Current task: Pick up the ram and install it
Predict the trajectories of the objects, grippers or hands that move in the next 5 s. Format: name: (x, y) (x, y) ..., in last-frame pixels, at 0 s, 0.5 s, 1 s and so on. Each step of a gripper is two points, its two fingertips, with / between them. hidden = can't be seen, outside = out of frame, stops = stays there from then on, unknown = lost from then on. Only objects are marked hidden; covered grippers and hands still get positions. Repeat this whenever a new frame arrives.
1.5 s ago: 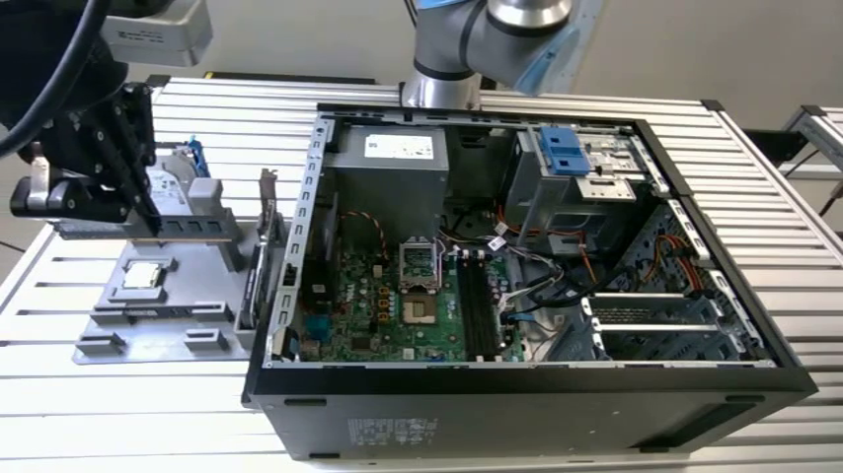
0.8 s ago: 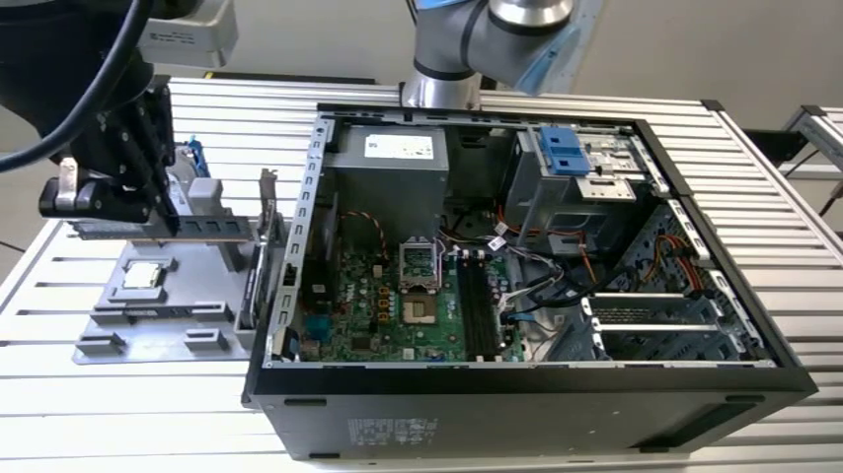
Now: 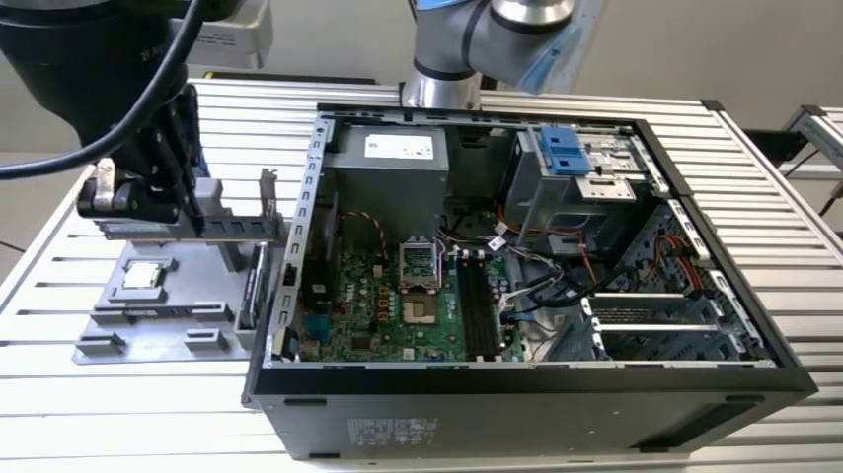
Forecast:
RAM stick: (188, 230) (204, 230) (220, 231) (236, 231) (247, 231) (256, 231) (266, 230) (281, 230) (296, 230) (310, 230) (322, 230)
gripper: (190, 231)/(190, 231) (208, 231)/(208, 231) (227, 231)/(227, 231) (242, 232)/(242, 232) (252, 232)/(252, 232) (259, 232)/(259, 232) (272, 232)/(272, 232) (292, 232)/(292, 232) (305, 232)/(305, 232) (316, 232)/(316, 232) (327, 232)/(327, 232)

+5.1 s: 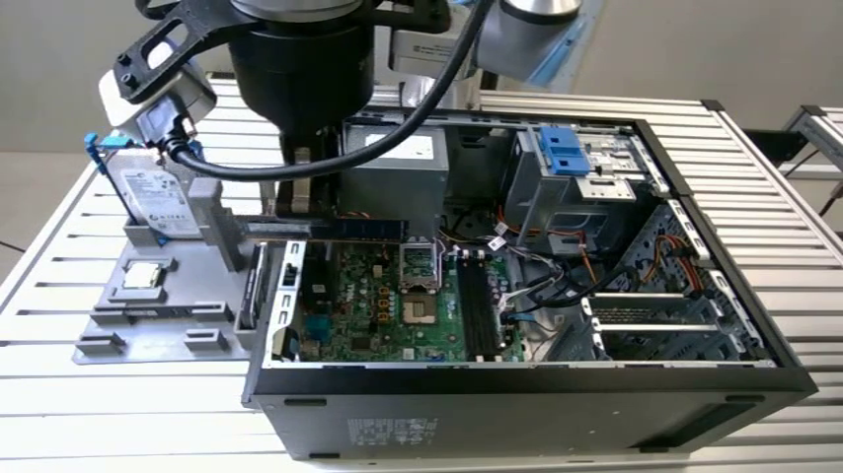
RAM stick: (324, 230) (336, 230) (347, 230) (360, 230) (373, 229) (386, 229) (400, 229) (415, 229) (431, 230) (447, 230) (457, 230)
gripper: (329, 232)/(329, 232) (340, 232)/(340, 232) (353, 232)/(353, 232) (366, 232)/(366, 232) (379, 232)/(379, 232) (393, 233)/(393, 233) (408, 233)/(408, 233) (423, 233)/(423, 233) (438, 233)/(438, 233) (451, 233)/(451, 233) (462, 233)/(462, 233)

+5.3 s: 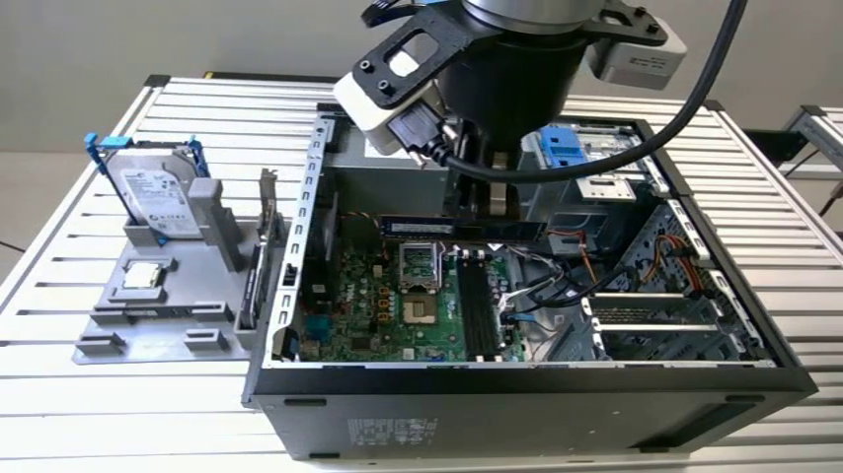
RAM stick: (462, 230) (473, 230) (485, 229) (497, 229) (510, 229) (523, 229) (529, 229) (536, 228) (542, 228) (541, 221) (540, 215)
gripper: (466, 233)/(466, 233) (477, 233)/(477, 233) (489, 233)/(489, 233) (497, 233)/(497, 233) (508, 233)/(508, 233) (522, 233)/(522, 233) (530, 233)/(530, 233) (535, 233)/(535, 233) (541, 233)/(541, 233) (541, 228)/(541, 228) (538, 220)/(538, 220)

